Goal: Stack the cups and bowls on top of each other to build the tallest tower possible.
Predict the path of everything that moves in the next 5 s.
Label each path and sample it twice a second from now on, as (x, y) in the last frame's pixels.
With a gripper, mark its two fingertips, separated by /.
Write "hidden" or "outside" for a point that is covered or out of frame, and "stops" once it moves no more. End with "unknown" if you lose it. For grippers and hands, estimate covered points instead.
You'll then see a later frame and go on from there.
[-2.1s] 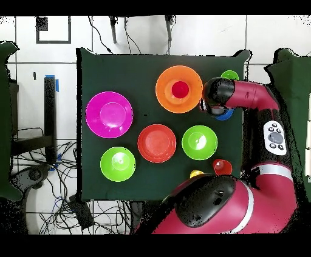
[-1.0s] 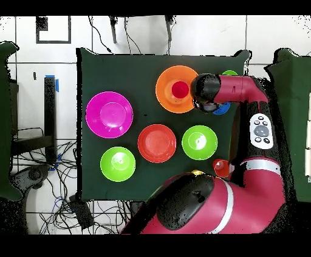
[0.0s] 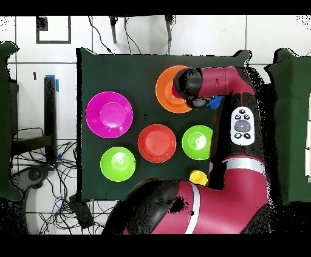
gripper: (203, 99)/(203, 99) (207, 102)/(207, 102) (212, 103)/(212, 103) (206, 95)/(206, 95) (202, 94)/(202, 94) (199, 94)/(199, 94) (191, 91)/(191, 91) (188, 89)/(188, 89) (187, 83)/(187, 83) (182, 81)/(182, 81) (171, 82)/(171, 82)

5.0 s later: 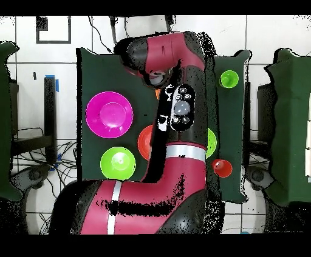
gripper: (170, 82)/(170, 82) (165, 84)/(165, 84) (170, 85)/(170, 85) (172, 85)/(172, 85) (172, 86)/(172, 86) (172, 87)/(172, 87) (172, 87)/(172, 87) (172, 87)/(172, 87) stops

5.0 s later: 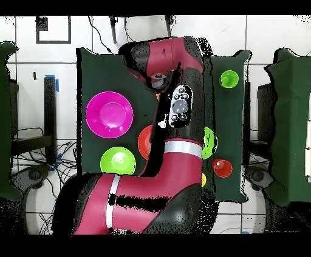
gripper: (173, 89)/(173, 89) (172, 91)/(172, 91) (172, 92)/(172, 92) (168, 91)/(177, 88) (169, 91)/(178, 88) (173, 91)/(177, 89) (176, 90)/(176, 90) (176, 90)/(176, 90) (174, 90)/(174, 90) (170, 88)/(170, 88) (168, 85)/(168, 85)

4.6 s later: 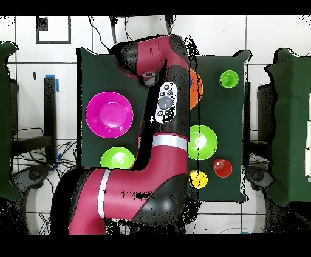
blue cup: (179, 82) (180, 80) (183, 80) (186, 82) (187, 83) (183, 83) (177, 82) (180, 84) (187, 87) (188, 85) (184, 81)
gripper: (168, 86)/(168, 86) (169, 84)/(169, 84) (173, 84)/(173, 84) (176, 84)/(176, 84) (176, 86)/(176, 86) (172, 87)/(172, 87) (164, 86)/(164, 86) (168, 88)/(168, 88) (175, 92)/(175, 92) (176, 90)/(176, 90) (171, 86)/(171, 86)

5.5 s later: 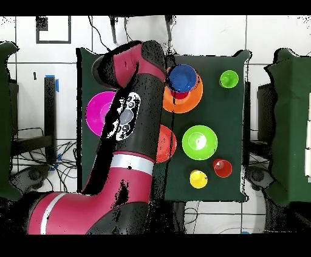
blue cup: (182, 78) (186, 80) (188, 81) (187, 82) (186, 82) (185, 83) (184, 83) (184, 86) (184, 90) (184, 91) (182, 88)

